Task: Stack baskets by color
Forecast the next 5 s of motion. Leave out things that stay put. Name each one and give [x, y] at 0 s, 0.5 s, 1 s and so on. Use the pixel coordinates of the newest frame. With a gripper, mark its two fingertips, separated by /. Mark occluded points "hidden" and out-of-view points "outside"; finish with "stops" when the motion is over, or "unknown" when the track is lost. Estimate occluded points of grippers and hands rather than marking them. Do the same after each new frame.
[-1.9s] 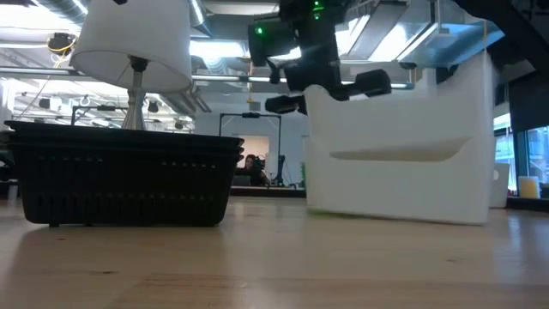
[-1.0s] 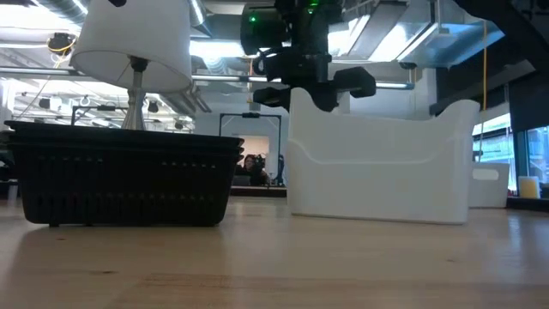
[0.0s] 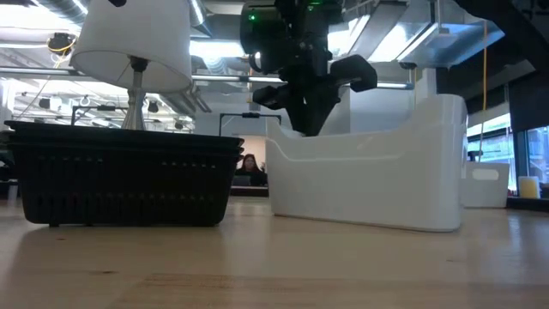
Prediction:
white plastic bin: [368, 178] [388, 179] stops
white plastic bin: [369, 163] [388, 163] stops
right gripper: [307, 137]/[315, 136] [337, 103]/[347, 98] [377, 73]/[385, 69] [417, 88]/[422, 87] [424, 99]/[428, 98] [415, 106]/[423, 106] [409, 128]/[422, 127] [410, 155]/[424, 155] [411, 172]/[425, 171] [410, 177]/[423, 176] [409, 187]/[418, 186]
left gripper: [118, 7]/[124, 4] [118, 7]/[124, 4] [121, 6]/[126, 4] [128, 6]/[133, 4] [139, 7]/[145, 5] [146, 9]/[152, 6] stops

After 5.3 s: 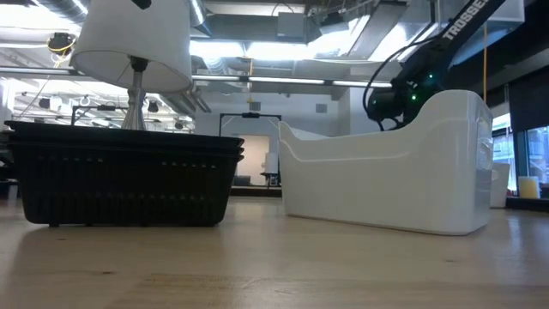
white plastic bin: [388, 179] [388, 179] [388, 179] [388, 179] [388, 179] [402, 178] [417, 177] [426, 177] stops
white plastic bin: [388, 163] [388, 163] [388, 163] [388, 163] [388, 163] [402, 163] [417, 163] [426, 163] stops
white plastic bin: [456, 185] [449, 152] [445, 93] [435, 60] [407, 67] [413, 74] [423, 95] [429, 119] [425, 138] [425, 145] [425, 146]
right gripper: [410, 190]/[414, 189] [406, 161]/[410, 160] [409, 104]/[412, 102] [384, 67]/[389, 65] [342, 65]/[347, 62] [350, 76]/[355, 73] [365, 96]/[370, 94] [369, 116]/[374, 115] [363, 116]/[372, 116] [370, 106]/[383, 108] outside

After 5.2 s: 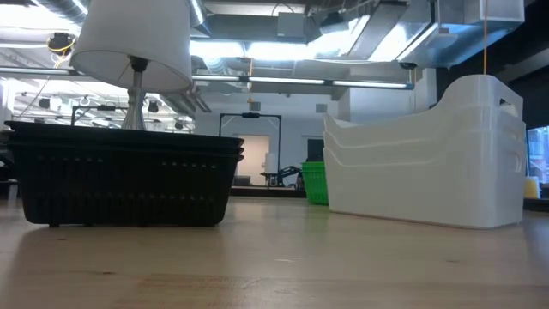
right gripper: outside outside outside outside outside outside outside [488, 12]/[492, 15] [493, 13]/[497, 18] [500, 15]/[503, 22] [503, 17]/[506, 25]

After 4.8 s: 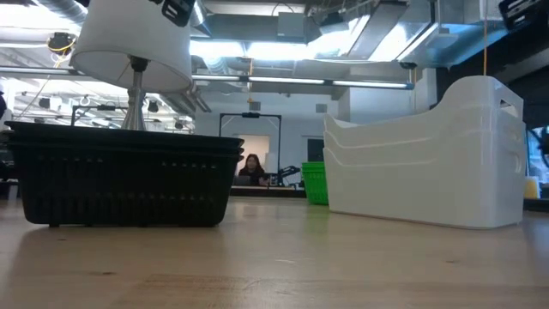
right gripper: [504, 16]/[507, 24] [502, 19]/[506, 27] [500, 26]/[504, 35] [496, 53]/[499, 61] [494, 63]/[497, 71] stops
left gripper: [184, 26]/[189, 16] [185, 24]/[190, 15] [184, 27]/[189, 18] [176, 46]/[180, 35] [145, 56]/[148, 43] [134, 79]/[137, 67] [128, 101]/[132, 89] [127, 105]/[131, 93] stops

